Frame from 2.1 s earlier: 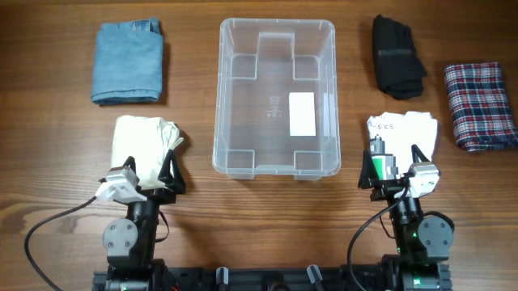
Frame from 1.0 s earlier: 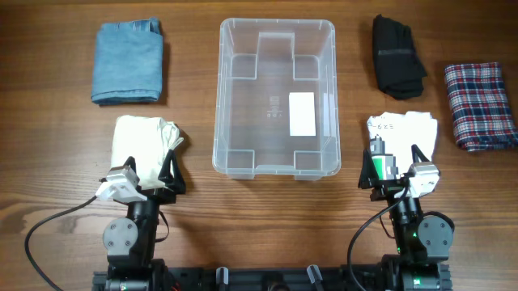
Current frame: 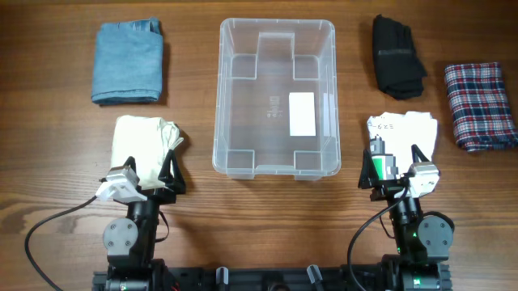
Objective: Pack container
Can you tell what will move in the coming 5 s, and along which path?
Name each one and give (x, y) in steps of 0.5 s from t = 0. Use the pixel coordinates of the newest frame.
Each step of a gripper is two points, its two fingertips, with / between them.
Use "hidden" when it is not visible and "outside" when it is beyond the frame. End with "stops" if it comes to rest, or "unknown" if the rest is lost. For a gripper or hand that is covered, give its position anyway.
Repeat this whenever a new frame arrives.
black folded garment: (397, 57) (397, 57) (397, 57) (397, 57) (397, 57) (397, 57) (397, 57) (396, 57) (384, 57) (373, 52) (373, 52)
robot's right gripper: (364, 150)/(408, 146) (364, 150)/(408, 146) (361, 150)/(406, 136) (378, 83)/(430, 70) (384, 58)/(426, 53) (419, 34)/(426, 34) (430, 45)/(430, 45) (420, 57)/(420, 57) (399, 67)/(410, 71) (399, 48)/(418, 66) (378, 38)/(392, 63)

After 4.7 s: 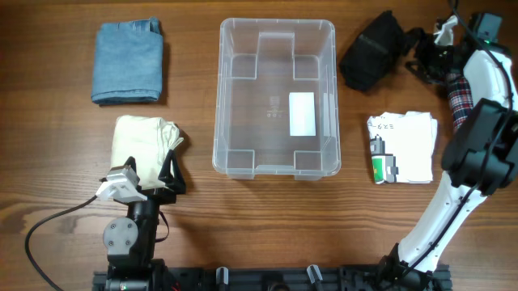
black folded garment: (373, 52) (373, 52) (373, 52) (373, 52) (372, 52) (372, 51) (372, 50) (362, 45) (364, 27) (322, 20) (305, 10)
robot's right gripper: (387, 44)/(403, 64) (379, 38)/(393, 65) (379, 42)/(395, 69) (372, 46)/(387, 71) (368, 44)/(385, 70) (370, 48)/(382, 66) (370, 50)/(379, 63) (362, 44)/(363, 51) (389, 4)/(386, 6) (306, 10)/(303, 14) outside

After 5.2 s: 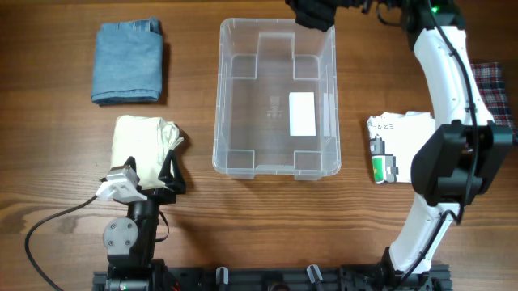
black folded garment: (312, 2) (311, 18) (265, 49) (248, 78) (247, 76) (247, 85) (250, 86) (257, 88) (256, 88) (250, 86) (249, 86)
robot's right gripper: outside (311, 4)/(320, 7) (265, 48)/(274, 50) (248, 78)/(258, 80) (246, 76)/(255, 78) (244, 83)/(256, 86) (245, 72)/(264, 75) (276, 76)/(285, 77) (284, 90)/(284, 90) (269, 89)/(269, 89) (265, 84)/(266, 84)

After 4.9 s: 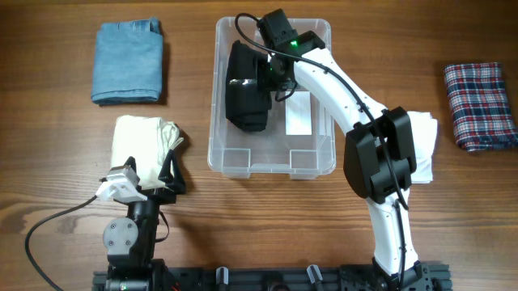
plaid folded garment: (481, 107) (481, 107) (481, 107) (481, 107) (481, 107) (481, 107) (481, 107) (481, 107) (481, 106) (477, 100) (437, 68)
robot's right gripper: (266, 85)/(266, 85) (277, 62)/(289, 63) (394, 70)/(448, 83) (480, 61)/outside (461, 82)/(511, 89) (449, 90)/(498, 89) (445, 101)/(492, 96) (454, 106)/(500, 98) (460, 109)/(499, 99) (467, 108)/(479, 106) (468, 27)/(482, 30)

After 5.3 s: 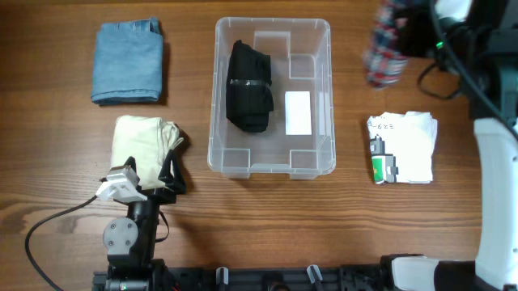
plaid folded garment: (390, 34) (288, 65) (259, 84) (261, 82) (266, 88) (291, 90) stops
robot's right gripper: (386, 19)/(399, 20) (271, 71)/(280, 72) (253, 89)/(262, 90) (249, 78)/(258, 79) (265, 84)/(286, 88) (296, 62)/(327, 67) (282, 65)/(287, 65) (273, 105)/(275, 105) (265, 82)/(268, 82) (266, 71)/(270, 71) (266, 71)/(272, 71)

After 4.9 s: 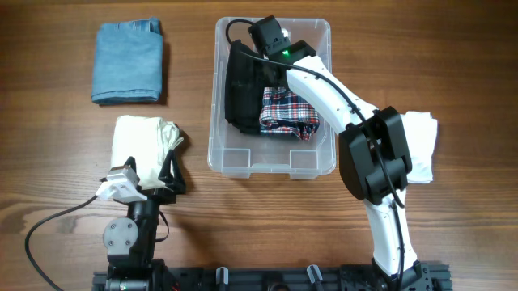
white printed folded shirt: (402, 148) (402, 148) (402, 148) (402, 148) (402, 148) (402, 148) (401, 146) (404, 129) (401, 113) (398, 98) (397, 95)
robot's right gripper: (267, 76)/(272, 76) (300, 28)/(326, 28) (438, 77)/(482, 114) (422, 131)/(441, 174) (397, 157)/(409, 197) (395, 155)/(405, 193) (389, 156)/(399, 192) (393, 125)/(403, 159) (398, 111)/(403, 145) (393, 103)/(395, 126) (389, 114)/(390, 124)

